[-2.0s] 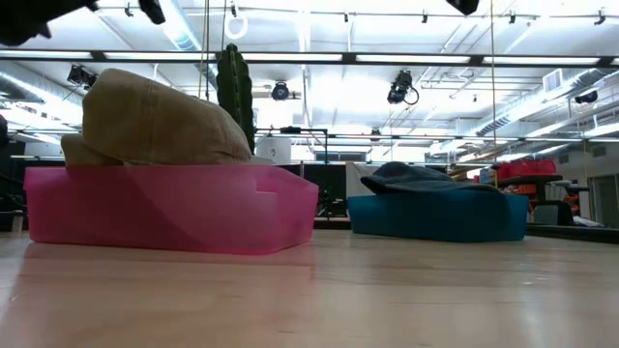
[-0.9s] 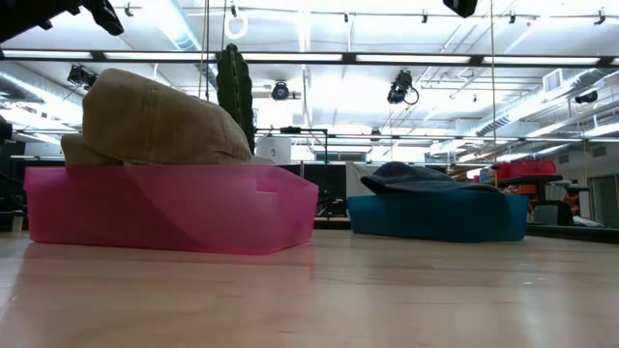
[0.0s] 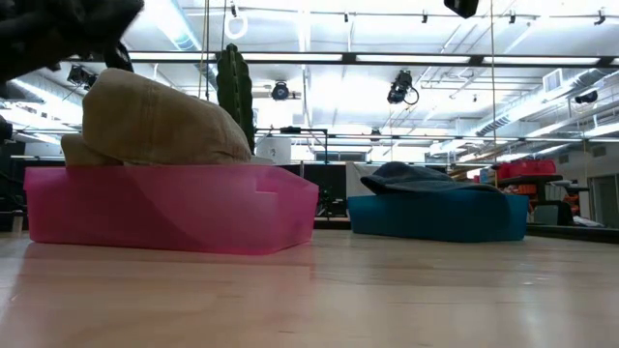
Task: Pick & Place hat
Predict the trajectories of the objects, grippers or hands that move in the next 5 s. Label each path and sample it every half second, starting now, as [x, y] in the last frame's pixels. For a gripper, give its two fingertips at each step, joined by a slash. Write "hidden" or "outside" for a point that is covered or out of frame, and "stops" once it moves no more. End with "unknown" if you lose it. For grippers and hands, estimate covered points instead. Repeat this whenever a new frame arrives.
robot's left gripper: outside [158, 61]/[158, 61] [158, 96]/[158, 96] [156, 60]/[156, 60] [144, 48]/[144, 48] [143, 69]/[142, 69] [149, 80]/[149, 80] [150, 74]/[150, 74] stops

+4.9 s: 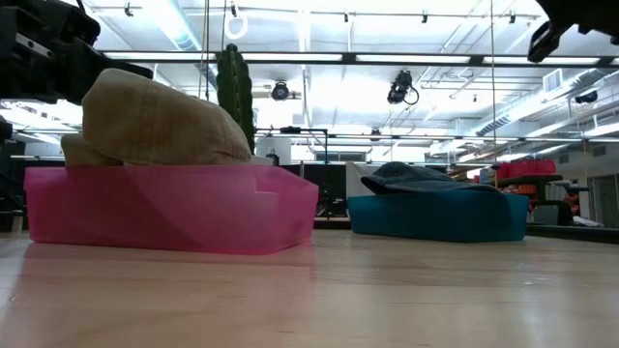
robot's right gripper: outside outside outside outside [504, 32]/[504, 33] [498, 79]/[498, 79] [494, 89]/[494, 89] stops

